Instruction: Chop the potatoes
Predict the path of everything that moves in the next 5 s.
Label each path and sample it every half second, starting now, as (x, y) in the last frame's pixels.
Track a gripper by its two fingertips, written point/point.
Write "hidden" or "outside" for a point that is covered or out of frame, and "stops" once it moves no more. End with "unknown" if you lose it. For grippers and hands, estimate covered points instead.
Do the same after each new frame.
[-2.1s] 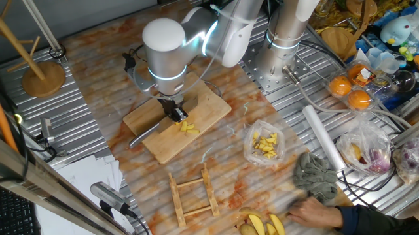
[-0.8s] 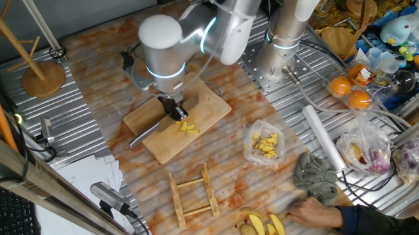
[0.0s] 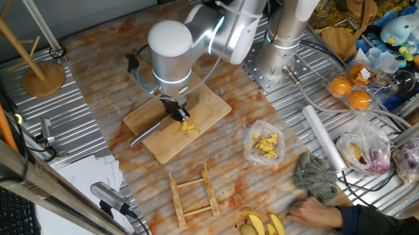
steel cleaver knife: (170, 118) (170, 121) (172, 132) (174, 125) (171, 119) (169, 113) (168, 108) (167, 107) (169, 108) (170, 110) (171, 112)
gripper: (175, 119)/(175, 119) (174, 123)/(174, 123) (178, 134)/(178, 134) (179, 124)/(178, 124) (179, 124)/(178, 124) (179, 124)/(178, 124) (173, 107)/(173, 107) (172, 108)/(172, 108) (174, 110)/(174, 110) (176, 112)/(176, 112) (176, 114)/(176, 114)

